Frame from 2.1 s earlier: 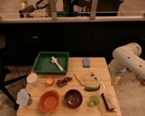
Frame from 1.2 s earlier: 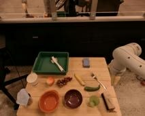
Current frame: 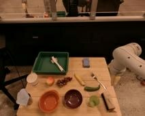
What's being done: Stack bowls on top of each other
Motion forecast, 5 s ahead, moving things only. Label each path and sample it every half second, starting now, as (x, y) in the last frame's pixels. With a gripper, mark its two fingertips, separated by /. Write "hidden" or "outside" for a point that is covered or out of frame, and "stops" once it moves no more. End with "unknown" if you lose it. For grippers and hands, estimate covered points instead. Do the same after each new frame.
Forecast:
robot's right gripper: (112, 84)/(108, 68) (106, 85)/(102, 68) (97, 86)/(93, 69) (90, 90)/(87, 73) (88, 90)/(85, 74) (88, 90)/(85, 74) (84, 92)/(81, 75) (80, 95)/(75, 78) (77, 97)/(73, 81) (73, 99)/(69, 83) (71, 99)/(67, 83)

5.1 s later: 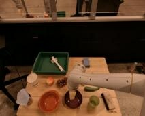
dark purple bowl: (73, 99) (73, 99) (73, 99) (73, 98) (74, 97) (74, 96) (75, 95) (74, 94) (70, 95) (64, 98) (60, 100)
robot's right gripper: (71, 98)/(67, 83) (71, 97)/(67, 82) (72, 96)/(68, 81) (71, 92)/(69, 84) (71, 88)/(70, 87) (71, 87)/(71, 86) (72, 86)/(71, 85) (72, 84)/(71, 83) (68, 84)/(68, 83) (63, 87)/(62, 86) (56, 91)/(56, 90)

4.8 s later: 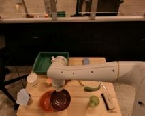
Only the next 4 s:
dark purple bowl: (60, 100) (60, 100) (57, 100) (52, 99) (49, 100) stops
robot's right gripper: (58, 90)/(57, 89) (56, 91)/(56, 90) (56, 91)/(56, 90) (49, 89)/(49, 88) (46, 90)/(46, 89) (46, 91)/(46, 90) (47, 92)/(47, 89) (48, 97)/(47, 85) (48, 98)/(46, 83)

